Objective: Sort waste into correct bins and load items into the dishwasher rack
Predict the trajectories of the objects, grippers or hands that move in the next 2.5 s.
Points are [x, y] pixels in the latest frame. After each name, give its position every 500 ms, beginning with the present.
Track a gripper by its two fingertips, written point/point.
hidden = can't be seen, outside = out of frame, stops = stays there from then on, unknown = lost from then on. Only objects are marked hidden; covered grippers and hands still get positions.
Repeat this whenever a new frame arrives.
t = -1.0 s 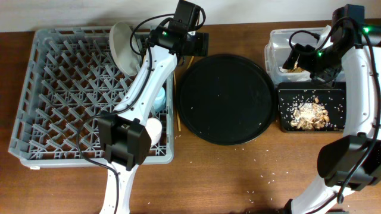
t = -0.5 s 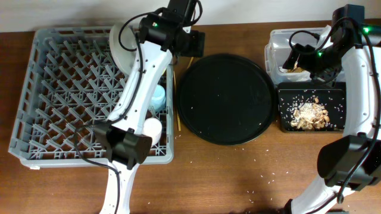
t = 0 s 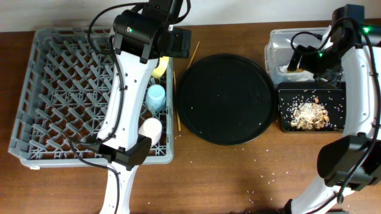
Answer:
robot's left gripper: [147, 41]/[182, 45] [147, 41]/[181, 45] [147, 41]/[181, 45] [95, 52]/[133, 52] [89, 135]/[123, 134] [91, 137]/[125, 136]
robot's right gripper: [287, 68]/[315, 81] [276, 115]/[307, 115] [268, 129]/[297, 129] stops

